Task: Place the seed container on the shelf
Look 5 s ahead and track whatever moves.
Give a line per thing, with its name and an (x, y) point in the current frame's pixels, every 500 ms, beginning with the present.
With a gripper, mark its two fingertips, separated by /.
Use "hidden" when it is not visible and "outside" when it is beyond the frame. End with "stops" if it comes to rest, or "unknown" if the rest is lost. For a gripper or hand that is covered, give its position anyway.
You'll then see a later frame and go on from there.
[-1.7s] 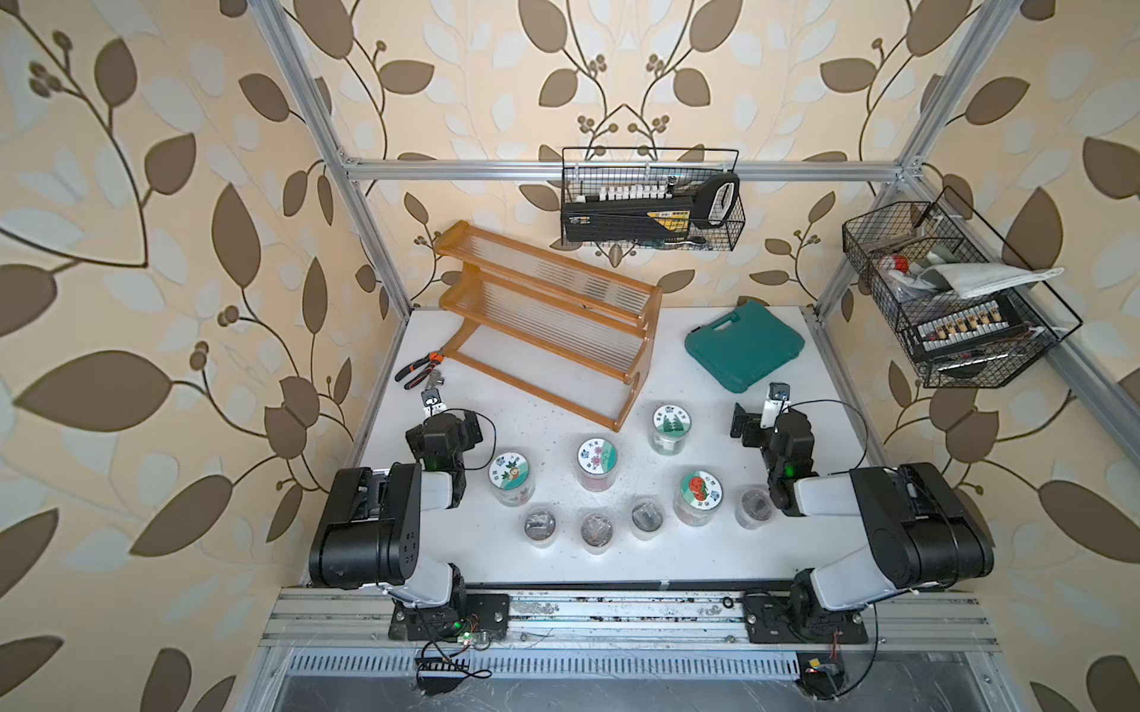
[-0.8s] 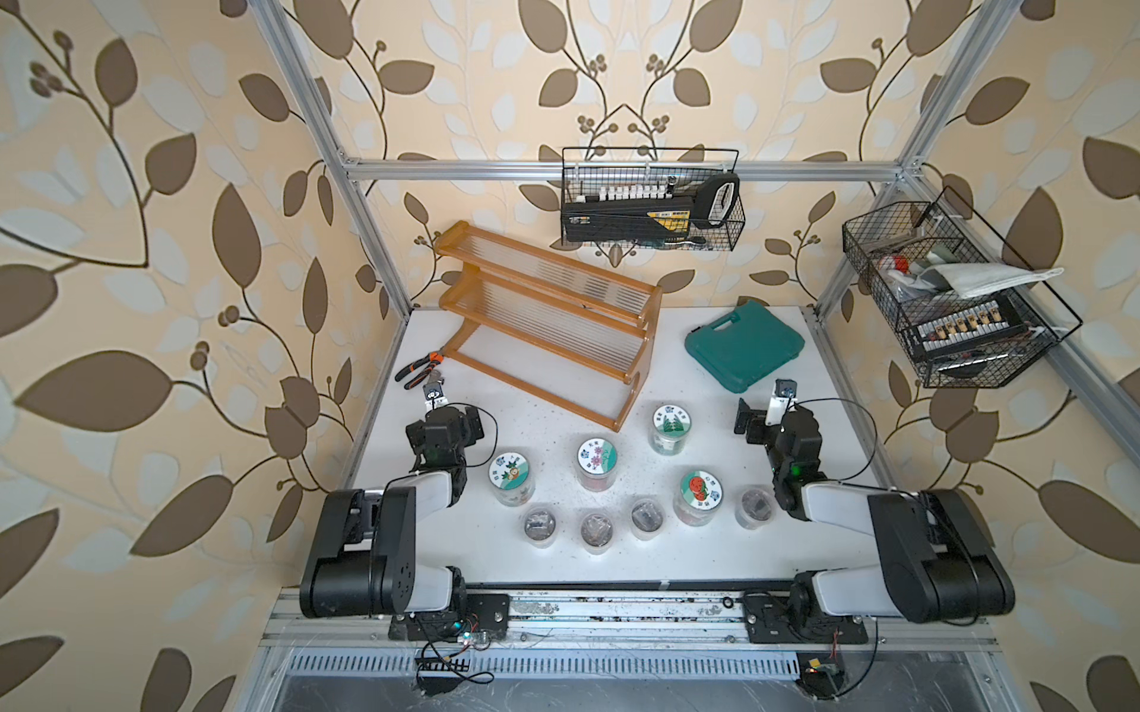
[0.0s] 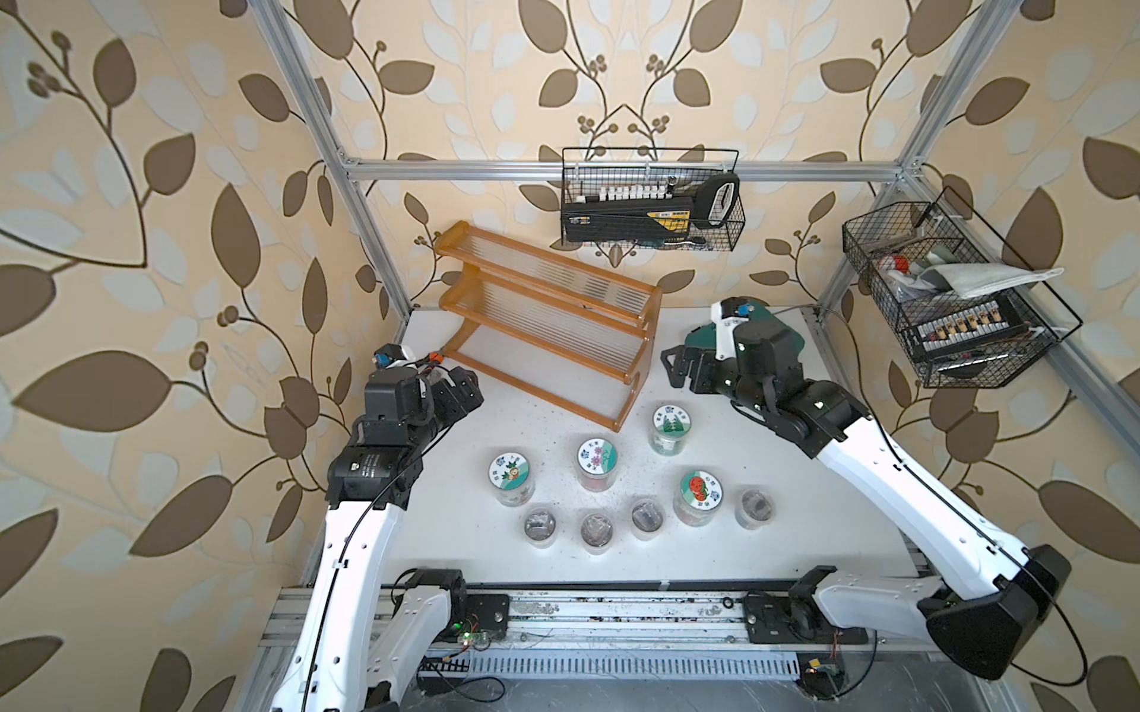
wooden tiered shelf: (549, 320) (549, 320) (549, 320) (549, 320) (552, 322) (560, 333) (571, 343) (589, 347) (603, 347) stops
jar with green and white lid: (670, 427) (670, 427) (670, 427) (670, 427) (670, 427) (677, 431) (688, 438) stops
robot's left gripper: (431, 402)/(474, 376) (448, 405)/(489, 383) (451, 405)/(491, 383) (450, 406)/(490, 383) (450, 406)/(490, 383) (450, 406)/(490, 383) (452, 406)/(492, 383) (454, 406)/(493, 383) stops
robot's right gripper: (664, 354)/(709, 357) (622, 320)/(668, 322) (631, 301)/(672, 306) (635, 310)/(665, 314) (643, 309)/(658, 311) (673, 305)/(681, 306) (689, 307)/(695, 307) (716, 307)/(721, 308) (732, 308)/(738, 309) (728, 306)/(757, 310) (719, 311)/(753, 312)

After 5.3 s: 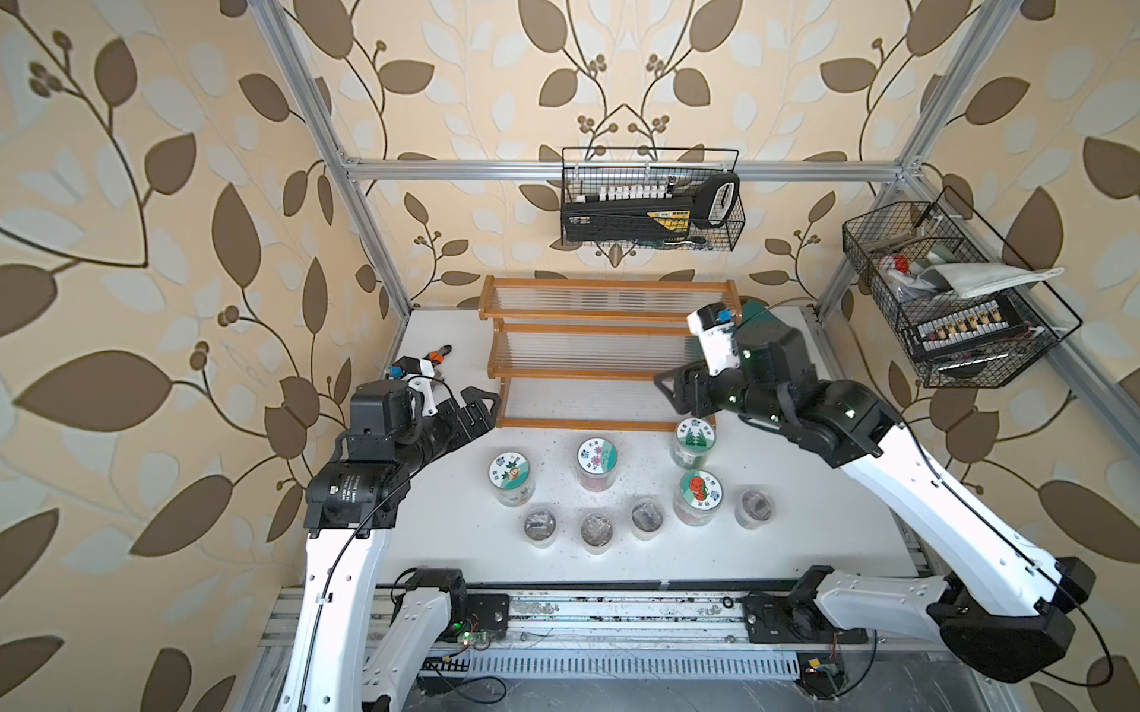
small clear seed container with red label: (597, 532) hidden hidden hidden hidden hidden hidden (655, 424) stops
robot's left gripper: (459, 422)/(499, 399) (456, 430)/(496, 407) (458, 434)/(498, 411) (459, 436)/(498, 413) (459, 437)/(499, 414) (463, 438)/(502, 415) (492, 418)/(527, 403) (576, 409)/(609, 428) (625, 411)/(649, 452) (646, 408)/(665, 457) (657, 417)/(668, 449)
robot's right gripper: (656, 380)/(688, 370) (588, 502)/(621, 480) (573, 540)/(613, 515) (575, 546)/(615, 523) (580, 548)/(618, 527) (584, 543)/(614, 526) (599, 479)/(630, 465) (641, 431)/(672, 422) stops

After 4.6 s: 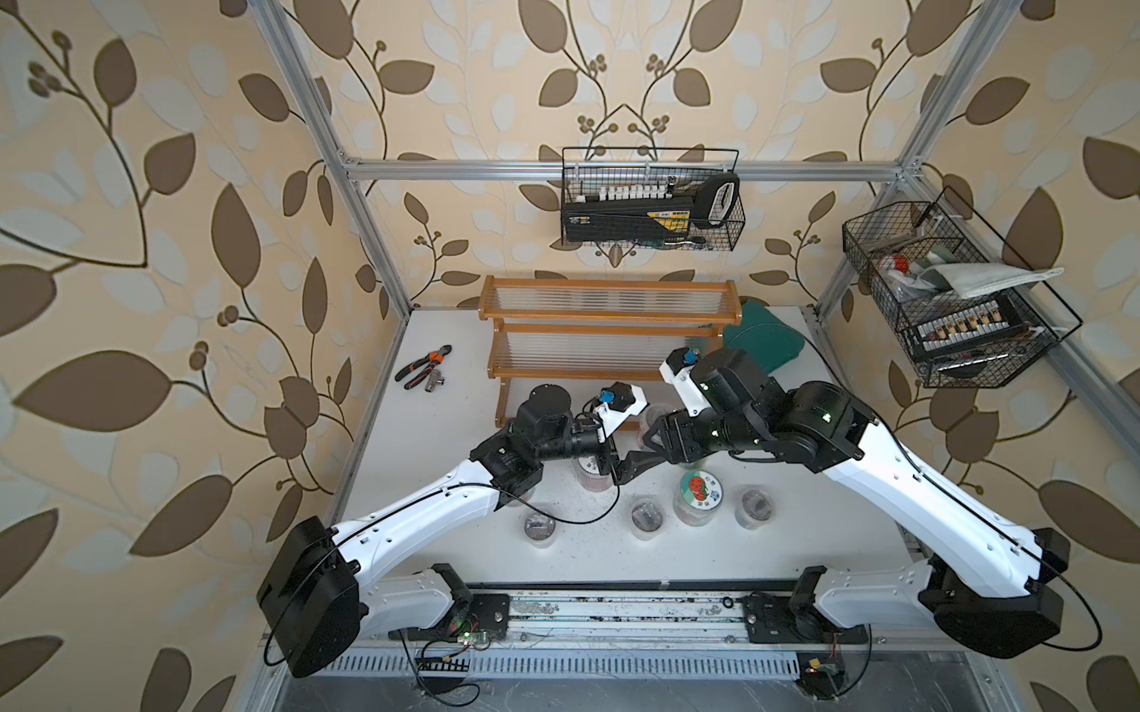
small clear seed container with red label: (659, 425) (658, 425) (648, 407) (599, 353) (547, 309) (517, 290) (507, 286) stops
robot's left gripper: (649, 408)/(667, 456) (658, 417)/(668, 446) (649, 408)/(661, 434) (586, 347)/(609, 360) (522, 291)/(547, 295) (504, 292)/(528, 291) (495, 293)/(524, 290) (489, 297)/(531, 294) (478, 302)/(526, 298) (480, 304)/(512, 301) (481, 301)/(509, 298)
robot's right gripper: (647, 439)/(677, 429) (648, 435)/(678, 425) (652, 434)/(696, 417) (667, 445)/(711, 432) (661, 454)/(703, 442) stops

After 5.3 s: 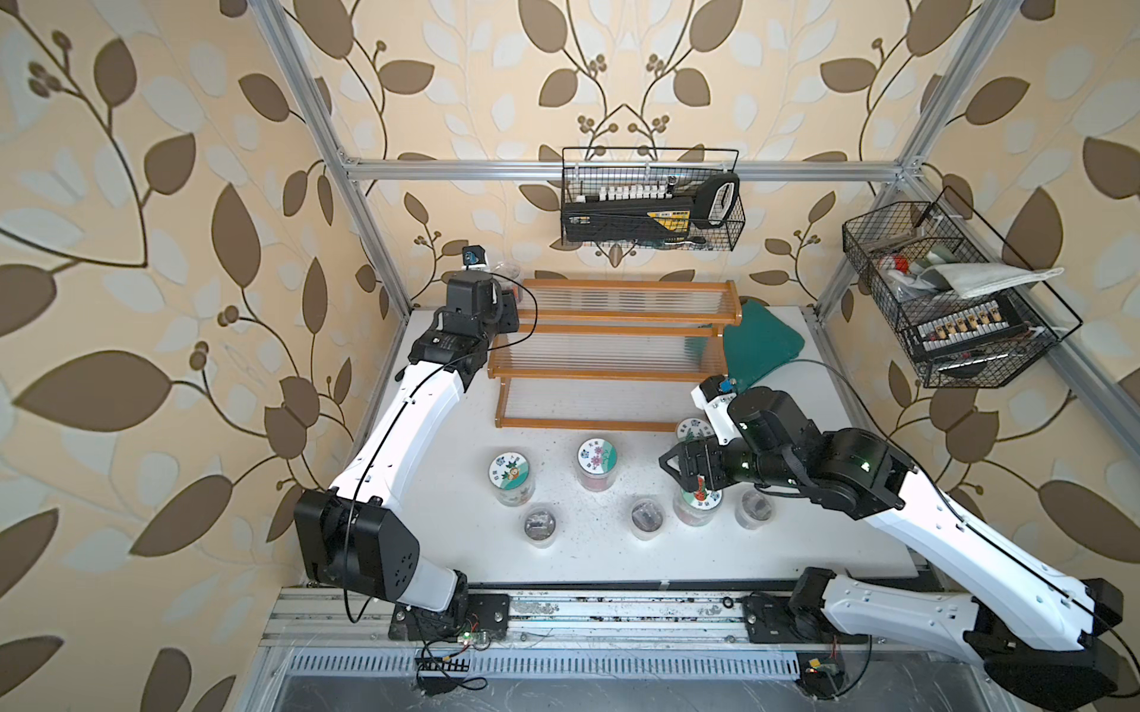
small clear seed container with yellow label: (645, 518) (645, 518) (645, 518) (645, 518) hidden hidden hidden hidden hidden hidden (680, 459)
robot's left gripper: (483, 301)/(511, 298) (480, 305)/(518, 301) (464, 331)/(514, 319) (488, 388)/(531, 375) (530, 425)/(573, 422) (530, 422)/(573, 420) (530, 424)/(573, 422) (529, 429)/(572, 427) (533, 427)/(575, 426) (568, 427)/(603, 442) (633, 445)/(654, 495)
robot's right gripper: (661, 462)/(704, 450) (662, 462)/(704, 450) (660, 472)/(702, 462) (637, 516)/(682, 498) (626, 532)/(673, 517) (621, 528)/(669, 517) (621, 527)/(669, 518) (627, 524)/(664, 518) (628, 513)/(661, 505) (644, 476)/(677, 464) (665, 463)/(699, 450)

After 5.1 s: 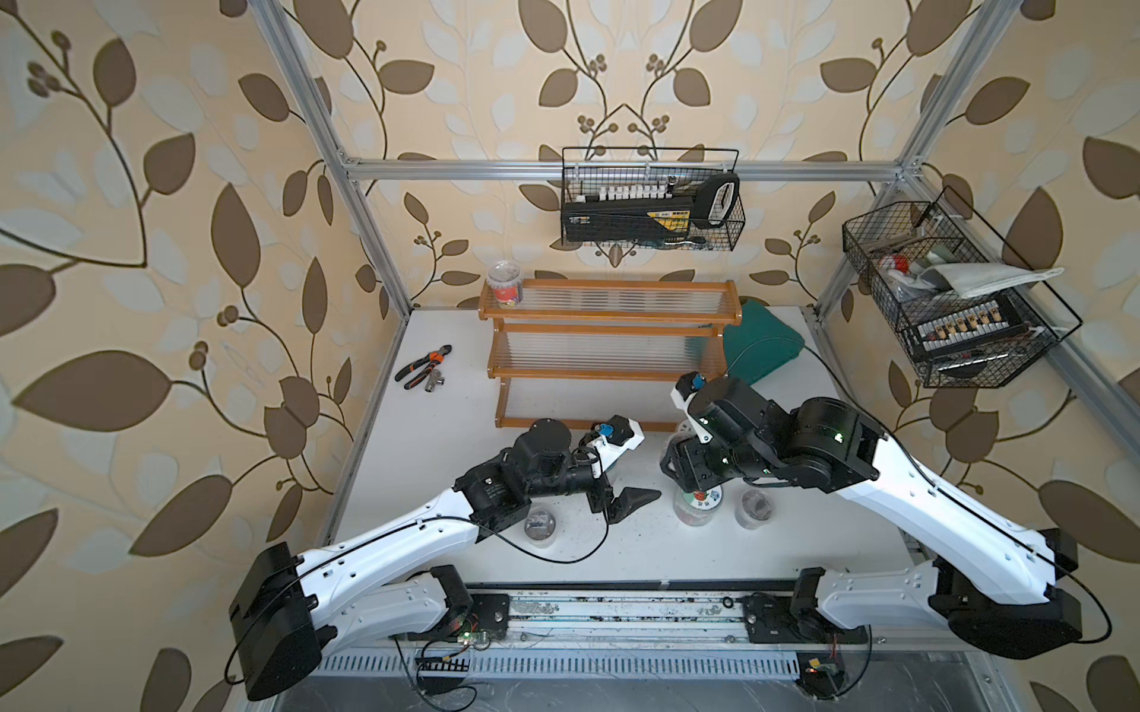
small clear seed container with yellow label: (680, 459) (679, 461) (675, 461) (673, 460) (674, 455) (666, 434) (629, 380) (572, 302) (563, 291) stops
robot's left gripper: (637, 443)/(658, 492) (658, 437)/(676, 488) (669, 433)/(684, 486) (675, 444)/(685, 483) (677, 449)/(685, 478) (669, 431)/(681, 456) (611, 372)/(632, 387) (558, 302)/(584, 308) (550, 297)/(576, 300) (546, 294)/(572, 297) (539, 294)/(579, 297)
robot's right gripper: (665, 466)/(699, 453) (663, 473)/(696, 459) (660, 473)/(693, 459) (657, 469)/(690, 456) (655, 467)/(699, 450) (695, 453)/(741, 436) (686, 481)/(734, 468) (658, 506)/(701, 494) stops

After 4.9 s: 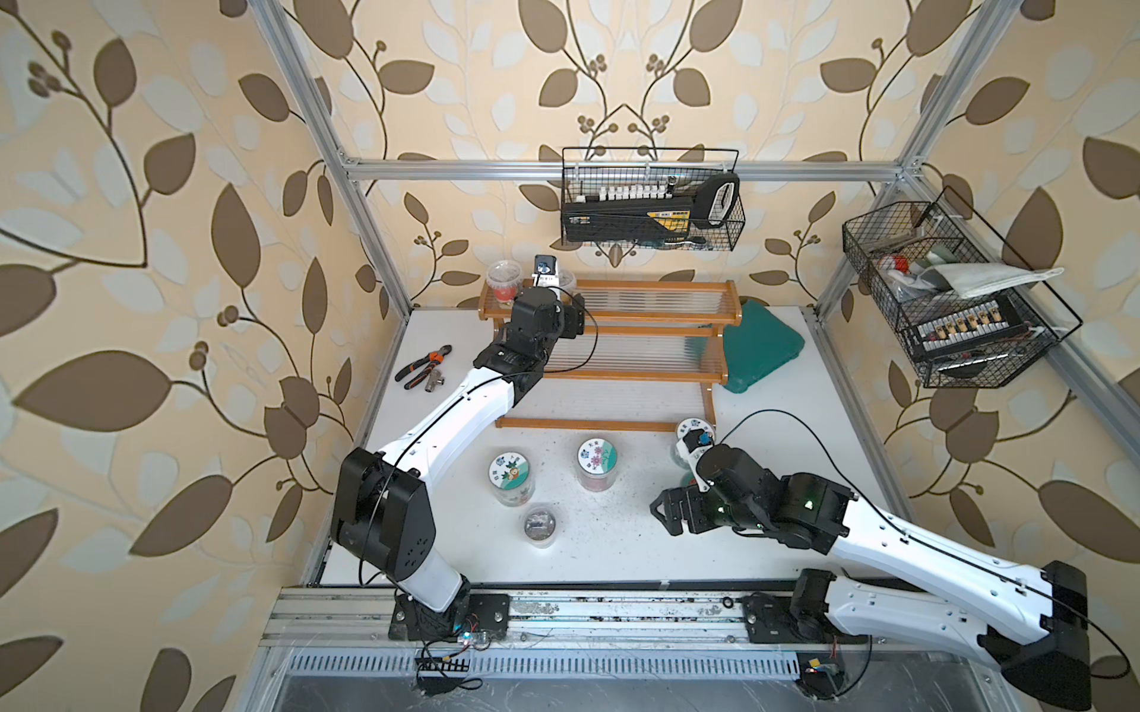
robot's left gripper: (540, 294)/(579, 297) (538, 299)/(580, 303) (533, 302)/(568, 306) (540, 299)/(564, 303) (546, 299)/(567, 303) (549, 296)/(570, 299) (538, 302)/(582, 310) (512, 333)/(562, 338) (482, 422)/(531, 412) (493, 507)/(544, 493) (519, 528)/(569, 516)
robot's right gripper: (652, 509)/(695, 498) (651, 510)/(694, 500) (650, 511)/(693, 500) (649, 513)/(692, 502) (650, 513)/(693, 503) (652, 512)/(695, 503) (655, 510)/(698, 500) (659, 510)/(699, 496) (647, 516)/(684, 498) (631, 520)/(666, 502) (628, 521)/(662, 502)

